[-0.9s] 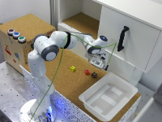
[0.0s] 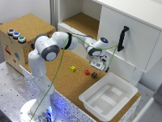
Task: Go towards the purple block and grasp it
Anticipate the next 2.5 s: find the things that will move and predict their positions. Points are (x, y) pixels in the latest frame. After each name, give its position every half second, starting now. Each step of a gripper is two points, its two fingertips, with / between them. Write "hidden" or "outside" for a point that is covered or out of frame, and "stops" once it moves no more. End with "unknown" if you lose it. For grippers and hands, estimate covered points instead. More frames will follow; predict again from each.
gripper: (100, 69)/(92, 65) (101, 73)/(93, 69) (101, 75)/(94, 70) (100, 74)/(93, 69) (97, 73)/(94, 71) (97, 71)/(94, 69)

